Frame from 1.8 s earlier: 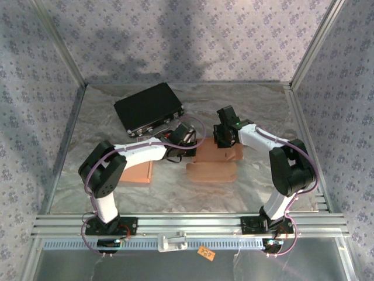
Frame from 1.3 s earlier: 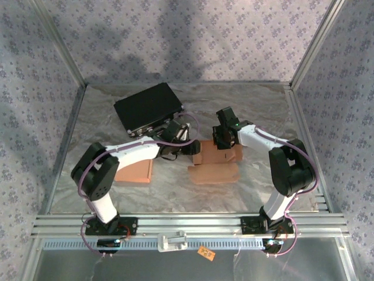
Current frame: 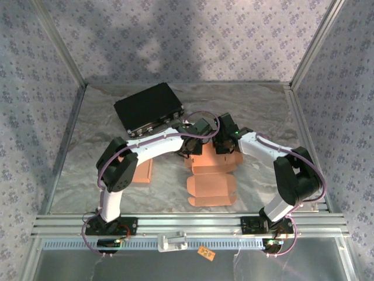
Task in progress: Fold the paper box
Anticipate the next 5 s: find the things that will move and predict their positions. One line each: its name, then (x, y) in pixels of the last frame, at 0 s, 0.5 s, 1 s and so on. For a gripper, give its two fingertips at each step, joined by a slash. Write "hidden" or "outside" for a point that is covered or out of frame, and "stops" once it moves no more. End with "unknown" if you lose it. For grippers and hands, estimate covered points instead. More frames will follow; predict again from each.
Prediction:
salmon cardboard box: (213, 172) (212, 168) (211, 164) (211, 158) (212, 157) (212, 157) (212, 157) (210, 155) (208, 154) (207, 152) (207, 149)
robot's left gripper: (182, 148)/(195, 149) (170, 147)/(181, 146) (168, 148)/(176, 146) (167, 150)/(175, 149) (174, 158)/(184, 158) (180, 154)/(189, 156) (186, 151)/(192, 153) (186, 150)/(193, 152) (184, 149)/(192, 150) (184, 146)/(188, 147) (184, 142)/(189, 142)
robot's right gripper: (214, 143)/(214, 143) (214, 142)/(214, 142) (214, 135)/(214, 135) (212, 132)/(212, 132) (209, 133)/(209, 133) (208, 132)/(208, 133) (208, 132)/(208, 132) (207, 132)/(207, 132) stops

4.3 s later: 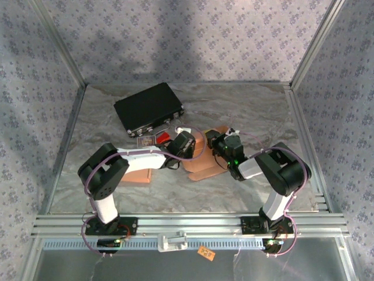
salmon cardboard box: (207, 153) (207, 150) (207, 148) (207, 146) (205, 147) (203, 149) (204, 157) (206, 162) (208, 162) stops
robot's left gripper: (185, 148)/(189, 148) (185, 143)/(188, 143) (185, 139)/(192, 139) (187, 135)/(187, 135) (183, 137)/(183, 137) (178, 145)/(178, 145) (183, 157)/(183, 157) (190, 157)/(190, 157) (191, 154)/(191, 154) (191, 157)/(192, 157) (191, 158)/(192, 158)
robot's right gripper: (205, 132)/(205, 132) (206, 130)/(206, 130) (208, 128)/(208, 128) (208, 126)/(208, 127) (207, 125)/(208, 135) (220, 121)/(225, 133) (222, 137)/(231, 146) (228, 138)/(238, 145) (238, 138)/(246, 142) (224, 142)/(231, 145) (222, 140)/(229, 146)

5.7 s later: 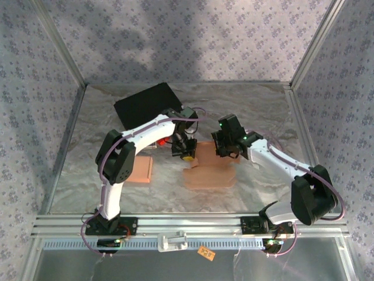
salmon cardboard box: (211, 165) (209, 164) (208, 160) (209, 161) (213, 154) (216, 147) (218, 143) (218, 144) (216, 147) stops
robot's left gripper: (191, 160)/(191, 160) (188, 159)/(189, 159) (188, 154)/(188, 154) (189, 155)/(190, 155) (190, 154)/(191, 154) (198, 141)/(198, 141) (202, 142)/(203, 142) (201, 142)/(202, 142) (201, 143)/(201, 142) stops
robot's right gripper: (213, 138)/(215, 148) (233, 126)/(237, 134) (231, 135)/(236, 140) (221, 136)/(227, 140) (222, 134)/(228, 140) (251, 128)/(255, 132) (247, 123)/(251, 127) (242, 123)/(246, 126) (238, 125)/(241, 127) (229, 129)/(234, 130) (235, 126)/(239, 126)

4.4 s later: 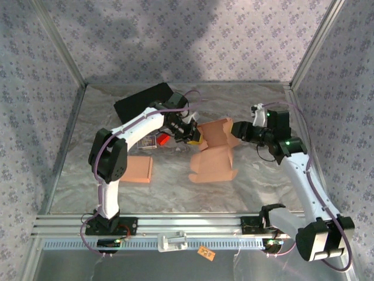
salmon cardboard box: (214, 151) (215, 149) (215, 147) (215, 146) (214, 146) (214, 145) (215, 146) (218, 148) (219, 149) (219, 164) (219, 164)
robot's left gripper: (200, 143)/(200, 143) (198, 143)/(198, 143) (199, 141)/(199, 141) (198, 141)/(198, 141) (198, 141)/(198, 141) (198, 140)/(198, 140) (197, 140)/(198, 140) (198, 141)/(198, 141) (199, 141)/(199, 141) (193, 153)/(197, 152) (188, 152)/(194, 149)
robot's right gripper: (231, 128)/(235, 129) (234, 126)/(239, 127) (236, 127)/(240, 129) (229, 128)/(235, 129) (228, 129)/(234, 129) (226, 130)/(234, 129) (226, 128)/(233, 126) (232, 126)/(234, 126) (234, 127)/(234, 127) (235, 146)/(236, 146) (236, 150)/(236, 150)

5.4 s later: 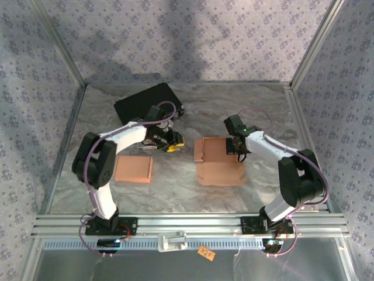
salmon cardboard box: (219, 161) (221, 159) (219, 162) (218, 160) (218, 159) (218, 157) (218, 155) (217, 153) (218, 154) (217, 155) (215, 158)
robot's left gripper: (177, 148)/(183, 145) (185, 135)/(192, 130) (188, 141)/(197, 137) (188, 149)/(192, 147) (176, 149)/(179, 147) (190, 143)/(191, 142) (191, 148)/(194, 144) (187, 140)/(191, 134) (194, 140)/(198, 136) (197, 144)/(202, 140) (195, 151)/(201, 148)
robot's right gripper: (236, 149)/(236, 149) (237, 148)/(237, 148) (234, 149)/(235, 149) (235, 150)/(236, 150) (234, 149)/(235, 149) (233, 149)/(234, 149) (231, 150)/(231, 150) (231, 150)/(232, 150) (230, 151)/(230, 151) stops

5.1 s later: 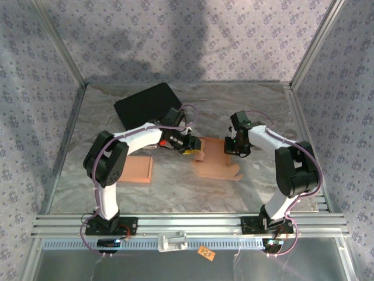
salmon cardboard box: (215, 159) (211, 162) (207, 165) (207, 166) (206, 168) (206, 169) (206, 167) (207, 165) (205, 164) (205, 166) (207, 167)
robot's left gripper: (195, 152)/(201, 150) (192, 155)/(198, 155) (191, 158)/(194, 159) (192, 160)/(192, 160) (188, 163)/(192, 164) (189, 163)/(190, 163) (181, 158)/(190, 159) (186, 150)/(194, 152) (191, 150)/(191, 150) (192, 151)/(192, 151) (186, 149)/(197, 149)

